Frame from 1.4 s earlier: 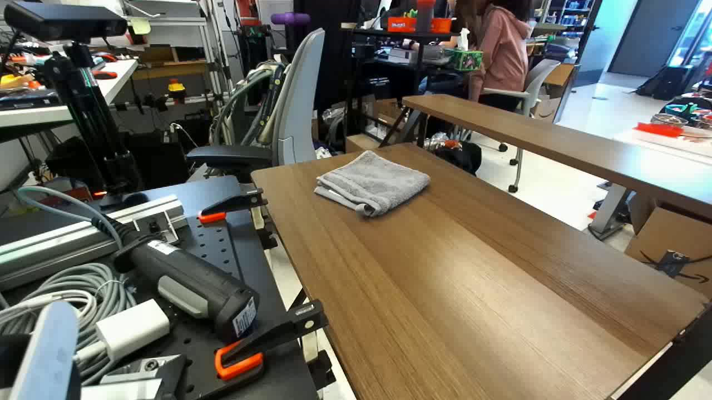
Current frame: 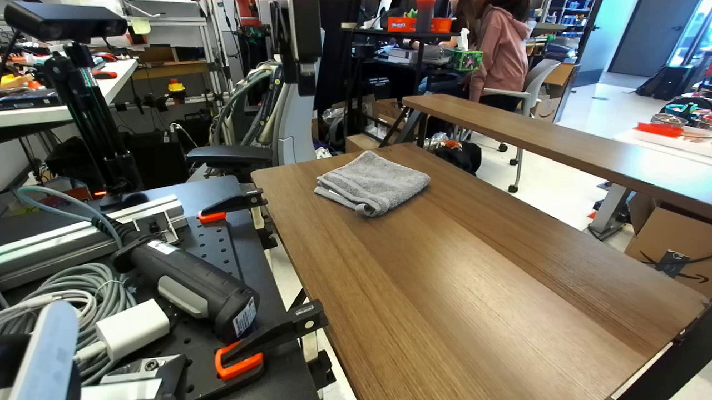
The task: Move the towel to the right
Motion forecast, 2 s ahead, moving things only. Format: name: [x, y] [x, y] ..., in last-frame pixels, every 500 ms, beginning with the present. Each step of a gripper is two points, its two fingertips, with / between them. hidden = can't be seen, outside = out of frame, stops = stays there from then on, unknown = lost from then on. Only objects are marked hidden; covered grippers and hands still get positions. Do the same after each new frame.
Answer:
gray folded towel: [373, 183] [373, 184] [373, 184] [398, 201] [423, 218]
robot gripper: [307, 94]/[291, 82] [335, 138]/[325, 130] [363, 182]/[359, 178] [389, 203]/[384, 199] [415, 224]/[408, 220]

